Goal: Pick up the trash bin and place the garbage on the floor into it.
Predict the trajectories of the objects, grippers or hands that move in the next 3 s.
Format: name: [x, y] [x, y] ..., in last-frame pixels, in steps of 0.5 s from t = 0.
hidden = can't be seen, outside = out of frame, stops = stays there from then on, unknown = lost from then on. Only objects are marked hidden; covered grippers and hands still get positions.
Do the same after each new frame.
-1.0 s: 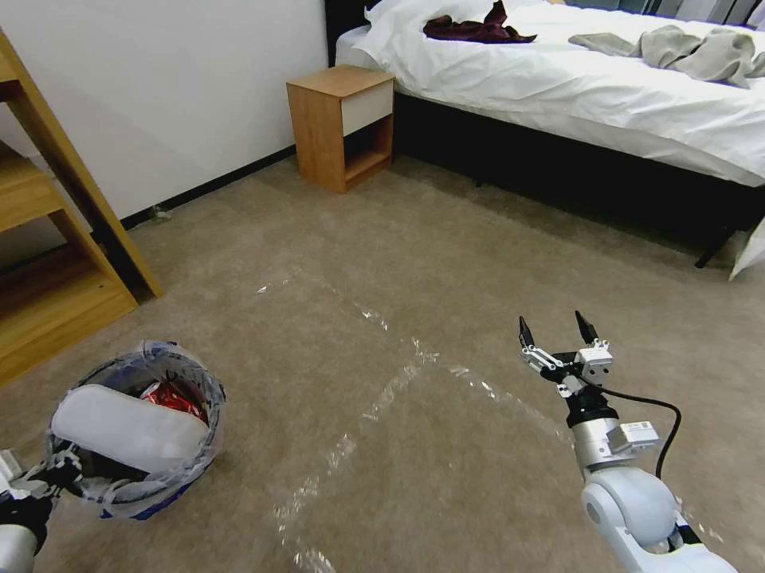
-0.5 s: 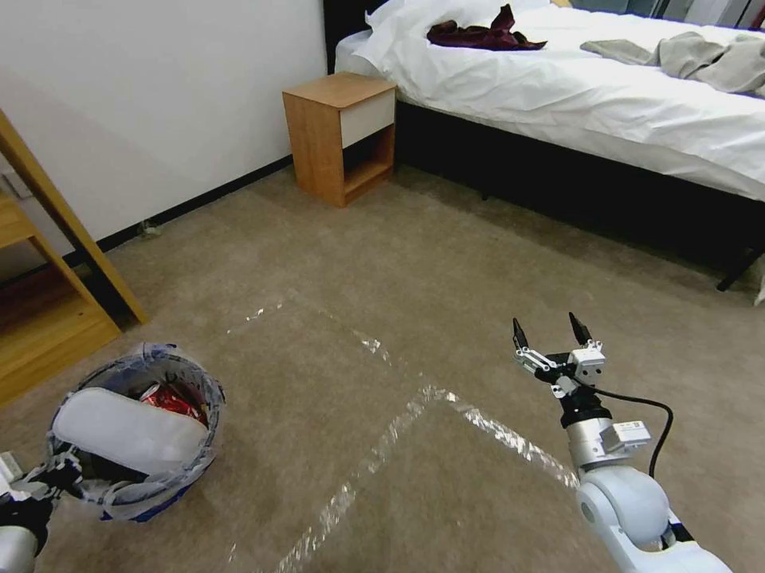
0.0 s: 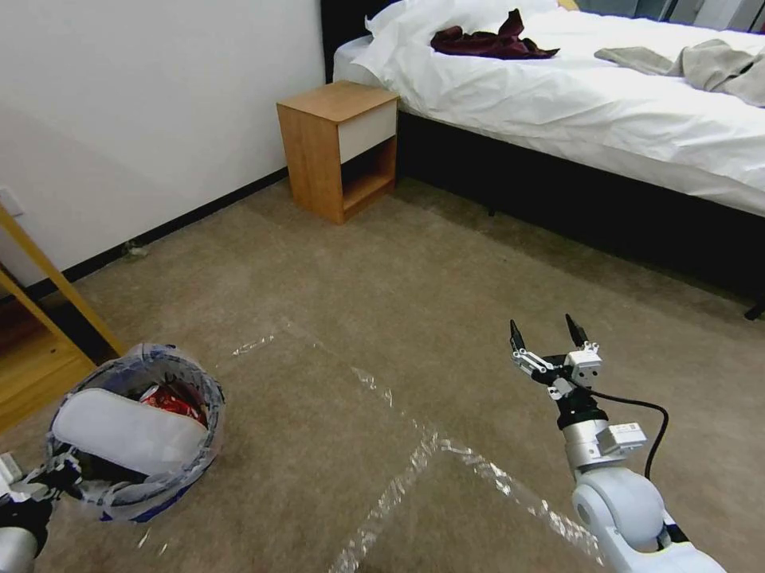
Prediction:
blue trash bin with plastic liner: [137, 433] [139, 433] [137, 432] [139, 433] [135, 414] [134, 407] [132, 408]
white plastic container: [129, 432] [130, 432] [129, 431] [132, 431] [127, 414] [126, 407] [124, 408]
crushed red can: [171, 405] [172, 405] [171, 404] [173, 404] [169, 387] [169, 380] [166, 381]
robot's left gripper: [64, 451] [66, 450] [64, 449] [65, 448] [59, 430] [59, 420] [57, 421]
robot's right gripper: [543, 329] [541, 328] [537, 328] [538, 327] [562, 324] [571, 327] [567, 328]

